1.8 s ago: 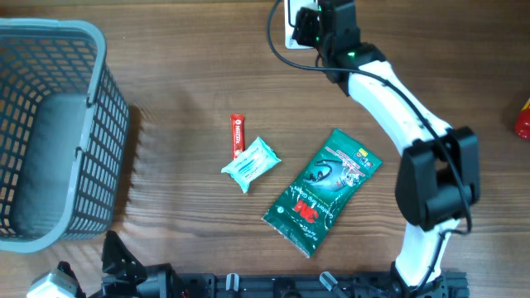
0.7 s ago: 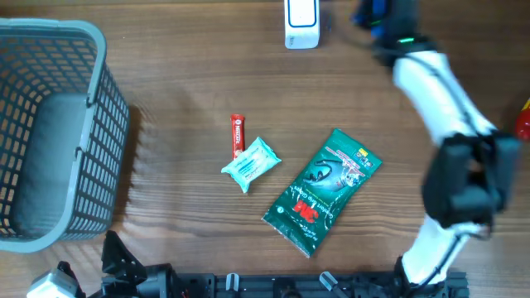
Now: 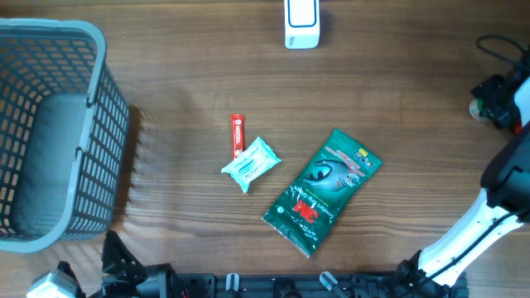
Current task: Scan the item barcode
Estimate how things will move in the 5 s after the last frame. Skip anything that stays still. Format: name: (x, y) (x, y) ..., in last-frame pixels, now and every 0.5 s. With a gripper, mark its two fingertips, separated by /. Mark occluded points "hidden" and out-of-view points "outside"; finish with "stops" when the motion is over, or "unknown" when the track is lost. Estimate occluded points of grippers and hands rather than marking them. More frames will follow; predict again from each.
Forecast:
small jar with green lid: (484, 107) (502, 112) (503, 108) stops
teal wipes packet: (251, 165) (251, 165) (251, 165) (251, 165) (250, 165) (249, 165) (253, 170) (254, 179) (271, 169) (305, 158) (322, 157)
robot's right gripper: (480, 96)/(496, 116) (503, 84)/(520, 119) (460, 47)/(481, 90) (276, 150)/(300, 167) (250, 161)/(269, 181) (252, 168)/(252, 169) (263, 170)/(264, 171) (259, 181)/(260, 182) (263, 178)/(264, 179) (313, 153)/(313, 154) (323, 157)/(323, 157)

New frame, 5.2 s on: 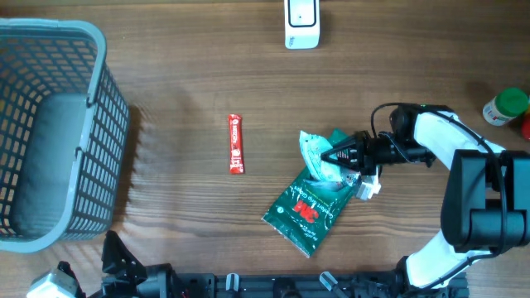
small jar with green lid: (504, 107) (504, 107) (504, 107) (504, 107) (504, 107) (504, 107) (504, 107) (508, 112) (518, 127) stops
teal wipes packet: (323, 158) (308, 163) (288, 105) (290, 42) (292, 26) (373, 24) (487, 75) (513, 81) (500, 90) stops
robot's right gripper: (322, 154)/(323, 155) (314, 163)/(314, 165) (292, 109)/(293, 109) (294, 44)/(294, 45) (296, 28)/(297, 30) (397, 22)/(398, 24) (497, 69)/(498, 70) outside outside (440, 32)/(450, 63) (258, 95)/(293, 101)

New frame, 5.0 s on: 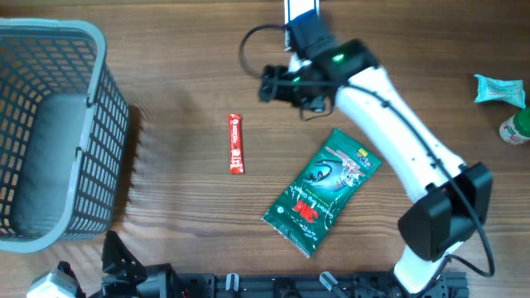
red Nescafe sachet: (236, 144) (236, 144) (236, 144) (234, 148) (227, 161) (224, 175) (226, 189) (240, 193) (287, 187) (313, 146) (311, 82)
robot's right gripper: (258, 95)/(293, 101) (221, 137)/(242, 133) (225, 139)/(242, 137) (226, 147)/(237, 144) (224, 160)/(224, 160) (221, 181)/(221, 181) (225, 190)/(225, 190) (235, 199)/(236, 200) (264, 194)/(265, 194) (329, 132)/(329, 132) (331, 76)/(331, 77)

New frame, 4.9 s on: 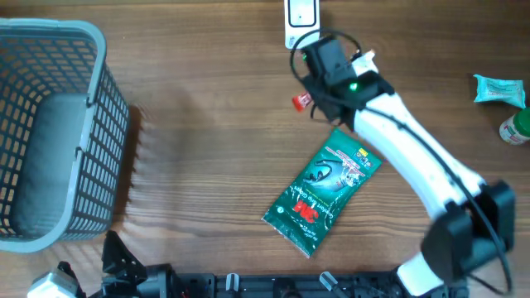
red Nescafe sachet: (311, 96) (310, 28) (308, 26) (396, 63) (474, 98) (492, 115) stops
robot's right gripper: (323, 87)/(323, 87) (318, 19)/(318, 19) (317, 9)/(317, 10) (405, 64)/(405, 64) (500, 78)/(507, 92) (466, 54)/(491, 89) (353, 80)/(391, 106) (258, 128)/(301, 133) (250, 138)/(292, 138) (267, 127)/(312, 133) (311, 117)/(354, 132)

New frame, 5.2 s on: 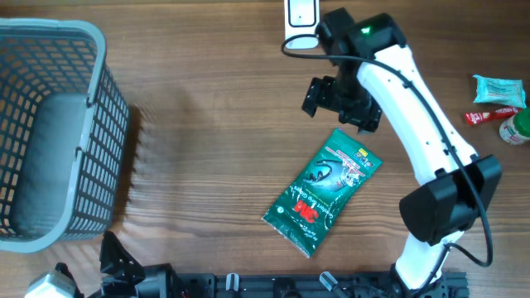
green 3M gloves pack: (322, 191) (322, 191) (322, 191) (322, 191) (322, 191) (322, 191) (323, 188) (331, 187) (342, 189) (340, 183) (338, 178)
robot's left gripper: (61, 263)/(107, 232) (68, 233)/(114, 213) (162, 155)/(196, 143) (255, 159)/(293, 170) (287, 179)/(324, 189) (295, 188)/(331, 195) (291, 201)/(327, 206) (290, 198)/(325, 200) (299, 185)/(324, 181) (311, 181)/(330, 180) (328, 177)/(331, 177)
robot's right gripper: (315, 115)/(358, 130) (356, 94)/(397, 114) (379, 110)/(421, 132) (371, 135)/(402, 164) (354, 160)/(371, 181) (358, 167)/(365, 179) (361, 176)/(361, 177) (366, 167)/(367, 167) (368, 153)/(368, 153) (361, 137)/(361, 138) (359, 132)/(359, 132)

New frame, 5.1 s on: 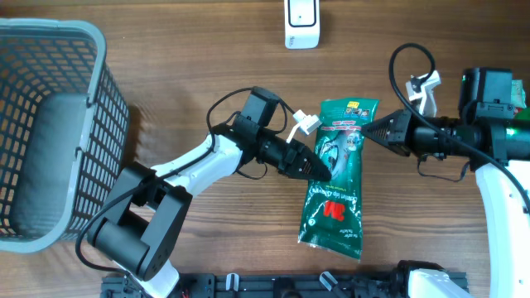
green 3M gloves pack: (338, 177) (329, 169) (321, 150) (318, 131) (314, 125) (288, 116) (282, 112) (282, 111) (287, 107) (314, 95) (341, 83)
robot's left gripper: (329, 178)/(330, 178) (313, 162)/(313, 162) (298, 146)/(298, 146) (295, 128)/(295, 128) (293, 114)/(293, 114) (274, 118)/(274, 118) (261, 106)/(261, 106) (266, 108)/(266, 108) (266, 108)/(266, 107) (266, 107)/(266, 107) (266, 118)/(267, 73)
robot's right gripper: (362, 130)/(362, 130) (383, 122)/(418, 146) (400, 132)/(431, 167) (383, 112)/(417, 137) (356, 135)/(387, 126) (335, 148)/(354, 130) (324, 161)/(328, 118) (297, 148)/(295, 108) (288, 144)/(286, 104) (279, 122)/(279, 121) (309, 115)/(309, 114)

